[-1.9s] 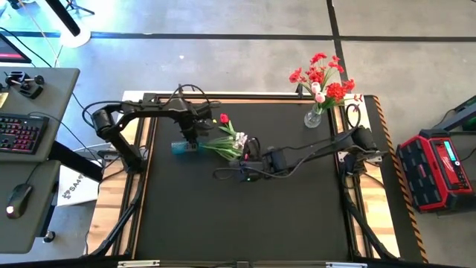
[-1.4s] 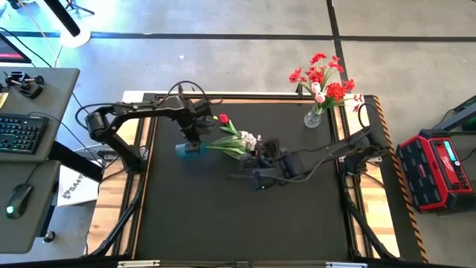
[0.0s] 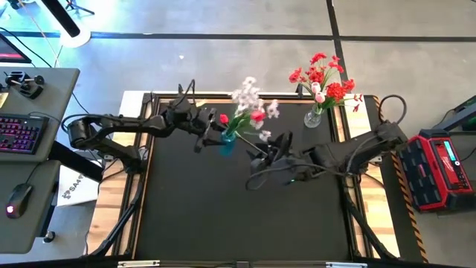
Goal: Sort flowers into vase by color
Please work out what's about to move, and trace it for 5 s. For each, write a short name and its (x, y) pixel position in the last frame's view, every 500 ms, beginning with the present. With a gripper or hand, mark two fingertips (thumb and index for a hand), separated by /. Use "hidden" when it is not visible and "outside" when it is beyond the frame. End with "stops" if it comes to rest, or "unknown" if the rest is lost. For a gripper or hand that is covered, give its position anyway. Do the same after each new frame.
blue glass vase: (228, 144) (226, 146) (212, 136) (196, 123) (186, 115) (189, 121) (193, 127) stops
white and pink flower bunch: (248, 112) (232, 112) (211, 102) (191, 89) (177, 79) (180, 88) (183, 96) stops
left gripper: (226, 144)/(228, 131) (221, 148)/(224, 135) (211, 139)/(208, 126) (199, 131)/(191, 117) (191, 129)/(181, 113) (195, 132)/(184, 117) (199, 136)/(187, 121) (201, 137)/(188, 123) (200, 138)/(187, 122) (200, 140)/(186, 122) (199, 142)/(187, 124)
right gripper: (246, 151)/(254, 144) (233, 145)/(238, 136) (218, 140)/(222, 130) (212, 139)/(216, 129) (214, 140)/(219, 130) (226, 145)/(230, 134) (238, 151)/(242, 138) (243, 152)/(248, 139) (243, 151)/(249, 139) (245, 149)/(250, 140) (247, 147)/(250, 142)

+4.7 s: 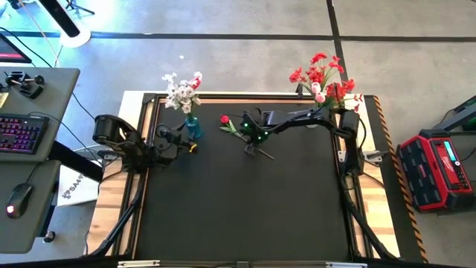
red tulip with green stem: (242, 136) (241, 137) (240, 140) (240, 142) (238, 139) (236, 129) (243, 121) (239, 123) (230, 123) (217, 124) (199, 120)
left gripper: (199, 141)/(186, 122) (199, 141)/(186, 124) (199, 141)/(188, 127) (204, 153)/(198, 142) (212, 167)/(210, 155) (222, 166)/(220, 153) (229, 151)/(228, 137) (231, 138)/(231, 125) (230, 131)/(229, 122) (226, 125)/(224, 121) (205, 119)/(203, 116)
right gripper: (246, 147)/(251, 141) (247, 146)/(250, 142) (248, 146)/(249, 144) (246, 148)/(248, 145) (244, 148)/(246, 145) (243, 142)/(244, 139) (247, 137)/(249, 134) (245, 139)/(247, 136) (238, 139)/(240, 136) (234, 144)/(237, 140) (237, 150)/(240, 141)

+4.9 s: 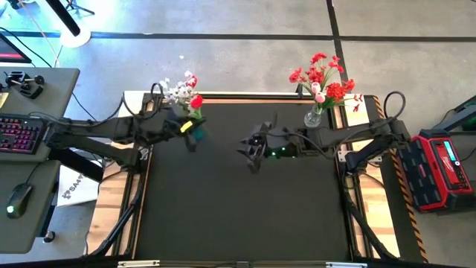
red tulip with green stem: (200, 121) (193, 115) (191, 114) (192, 114) (192, 112) (193, 109) (196, 111) (196, 110) (196, 109) (196, 115) (194, 114)
left gripper: (207, 120)/(205, 117) (197, 114)/(194, 112) (194, 113)/(191, 110) (197, 114)/(194, 112) (196, 111)/(194, 109) (196, 107)/(193, 105) (201, 109)/(197, 107) (202, 110)/(198, 108) (203, 112)/(199, 109) (203, 118)/(195, 109) (199, 112)/(190, 103)
right gripper: (237, 150)/(239, 141) (237, 150)/(243, 141) (238, 147)/(243, 138) (238, 146)/(243, 137) (238, 147)/(243, 137) (238, 147)/(243, 137) (238, 148)/(243, 138) (240, 150)/(244, 140) (241, 153)/(245, 143) (242, 157)/(245, 147) (242, 159)/(245, 150)

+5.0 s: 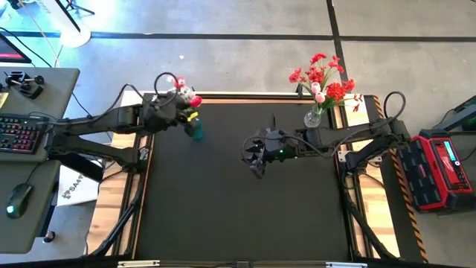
left gripper: (199, 112)/(190, 103) (198, 106)/(188, 98) (183, 96)/(178, 88) (179, 97)/(179, 94) (187, 127)/(186, 124) (191, 138)/(191, 136) (186, 130)/(185, 128) (191, 140)/(190, 137) (200, 153)/(199, 151) (202, 165)/(202, 163) (196, 172)/(196, 170)
right gripper: (242, 159)/(245, 150) (243, 157)/(247, 148) (254, 147)/(257, 140) (287, 134)/(288, 132) (301, 133)/(304, 130) (302, 134)/(306, 131) (314, 129)/(316, 127) (318, 135)/(319, 132) (313, 143)/(315, 140) (307, 148)/(312, 144) (306, 146)/(311, 144)

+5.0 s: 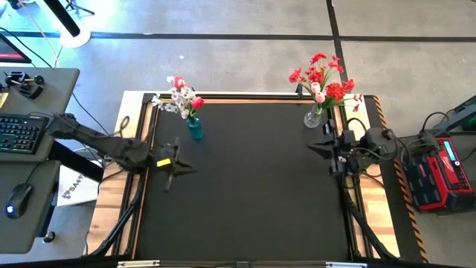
left gripper: (196, 172)/(196, 170) (201, 166)/(200, 164) (194, 164)/(193, 161) (186, 162)/(186, 160) stops
right gripper: (306, 146)/(311, 144) (308, 149)/(313, 146) (312, 146)/(316, 143) (313, 145)/(315, 143) (307, 150)/(309, 147) (302, 155)/(303, 152) (301, 156)/(302, 154) stops
human hand: outside outside outside outside outside outside outside outside outside (0, 232)/(10, 225) (2, 209)/(14, 196)

